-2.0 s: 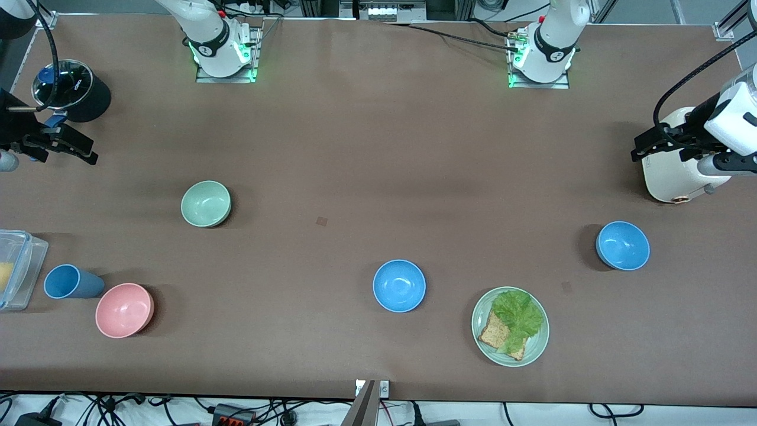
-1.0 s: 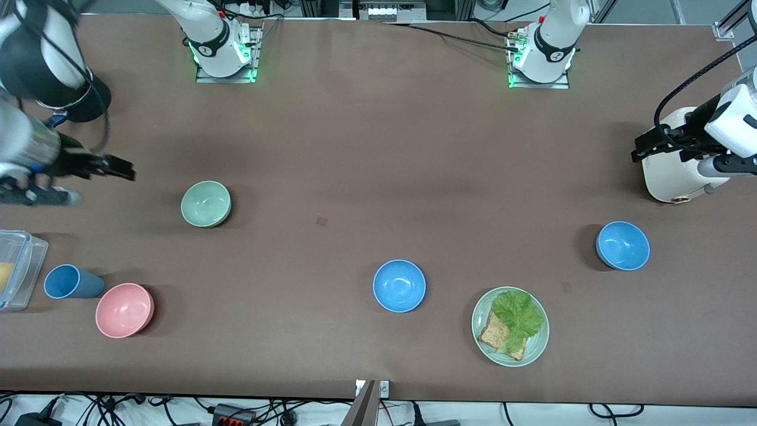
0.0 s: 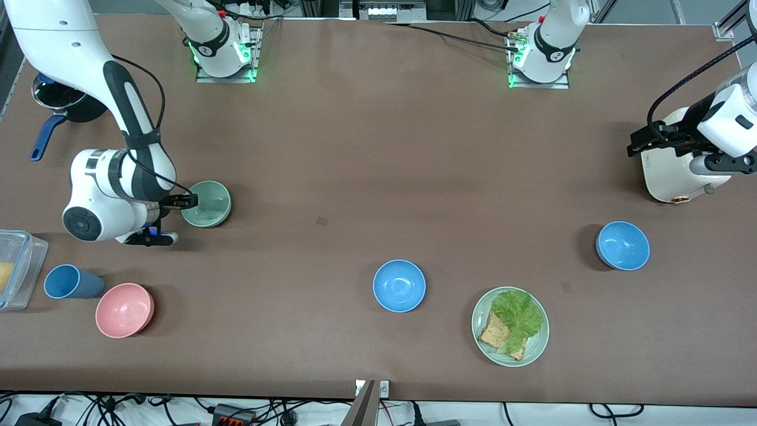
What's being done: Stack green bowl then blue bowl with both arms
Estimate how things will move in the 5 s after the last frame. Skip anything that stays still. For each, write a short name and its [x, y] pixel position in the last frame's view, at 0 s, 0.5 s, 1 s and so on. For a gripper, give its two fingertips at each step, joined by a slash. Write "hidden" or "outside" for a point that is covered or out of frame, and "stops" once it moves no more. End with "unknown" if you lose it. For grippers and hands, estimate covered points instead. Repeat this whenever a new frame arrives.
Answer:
green bowl: [206, 204] [210, 198] [255, 195] [332, 178] [377, 166] stops
blue bowl: [622, 245] [622, 245] [622, 245] [622, 245] [622, 245] [622, 245] [622, 245] [622, 245] [622, 248] [622, 245] [594, 231]
robot's left gripper: [630, 153]/[674, 153] [632, 150]/[675, 149] [634, 147]/[677, 146] [633, 149]/[674, 147] [636, 161]/[675, 158] [650, 205]/[687, 201] [633, 241]/[665, 238] [635, 247]/[661, 244] [635, 248]/[649, 247] [641, 245]/[643, 244] [637, 228]/[639, 228]
robot's right gripper: [167, 196]/[194, 197] [187, 196]/[190, 196] [227, 197]/[228, 197] [311, 175]/[312, 175] [352, 166]/[353, 166] [352, 167]/[364, 167] [290, 179]/[327, 183] [205, 212]/[243, 222] [121, 217]/[160, 226] [36, 201]/[80, 205] [24, 181]/[72, 184]

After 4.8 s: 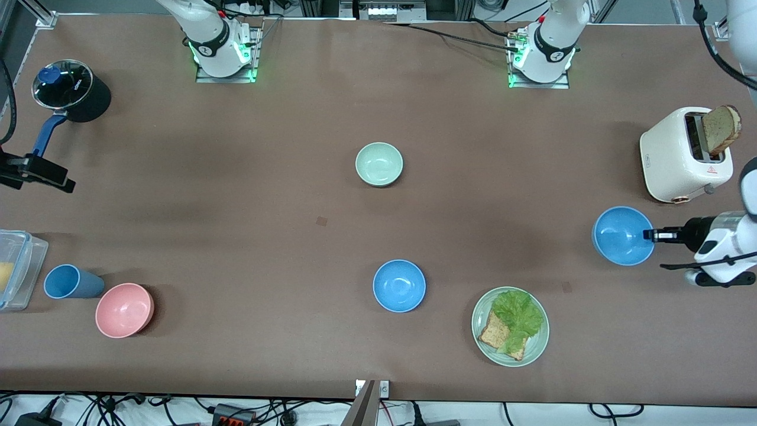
blue bowl: [623, 235] [555, 225] [479, 217] [402, 207] [384, 162] [379, 156] [377, 156] [379, 161] stops
robot's left gripper: [645, 234]/[647, 234] [589, 216]/[590, 216] [489, 209]/[490, 208] [417, 189]/[418, 188] [400, 144]/[401, 143] [390, 133]/[391, 132] [392, 142]/[394, 141] [395, 146]/[396, 144] [395, 149]/[405, 139] [451, 180]/[462, 172] [530, 216]/[547, 214]
robot's right gripper: [24, 184]/[71, 187] [34, 175]/[80, 179] [39, 159]/[85, 162] [39, 159]/[85, 162] [39, 156]/[86, 159] stops

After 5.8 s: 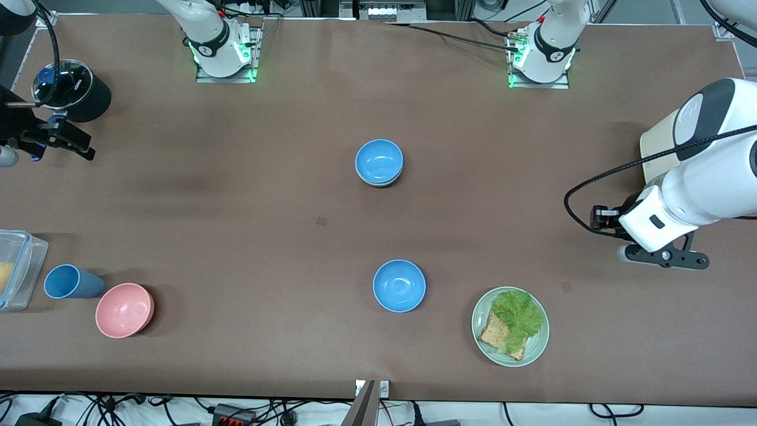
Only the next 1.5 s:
robot's left gripper: [594, 226]/[616, 229] [625, 216]/[671, 220] [659, 185]/[707, 185] [644, 185]/[691, 186]

